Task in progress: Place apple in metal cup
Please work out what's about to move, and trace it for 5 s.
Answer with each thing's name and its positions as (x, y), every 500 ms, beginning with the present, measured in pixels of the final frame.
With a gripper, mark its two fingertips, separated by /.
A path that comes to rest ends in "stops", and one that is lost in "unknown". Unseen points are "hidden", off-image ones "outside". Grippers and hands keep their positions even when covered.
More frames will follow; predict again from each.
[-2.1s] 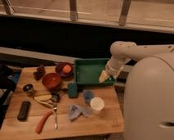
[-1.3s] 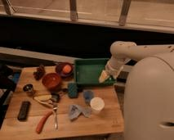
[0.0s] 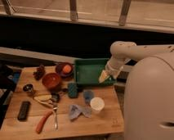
robot's right gripper: (102, 81)/(115, 77) (99, 78)/(111, 74) (81, 70)/(94, 63) (75, 67)/(88, 60) (75, 70)/(86, 64) (64, 71)/(74, 65) (62, 70)/(72, 65) (56, 71)/(66, 64) (59, 67)/(69, 60) (59, 68)/(69, 60) (59, 68)/(70, 61)

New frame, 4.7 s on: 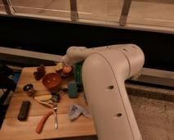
small orange-red apple: (67, 69) (67, 69) (66, 69) (66, 69) (65, 69) (63, 69) (62, 70) (62, 69) (61, 65) (56, 63) (48, 66)
robot's right gripper: (58, 68)/(68, 60) (60, 69)/(70, 63) (61, 71)/(71, 65) (60, 71)/(70, 65) (60, 72)/(69, 66) (59, 72)/(69, 66) (59, 71)/(66, 66) (63, 68)/(64, 68) (64, 64)/(65, 64) (59, 60)/(60, 59) (46, 64)/(46, 64)

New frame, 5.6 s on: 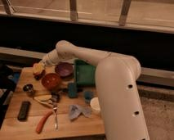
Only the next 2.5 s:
small orange-red apple: (38, 69) (29, 74) (26, 80) (26, 83) (26, 85) (29, 87)
robot's right gripper: (39, 66)/(39, 66) (33, 71)/(34, 70) (25, 78)/(25, 77) (24, 82)/(27, 77) (22, 86)/(30, 76) (23, 85)/(31, 75)

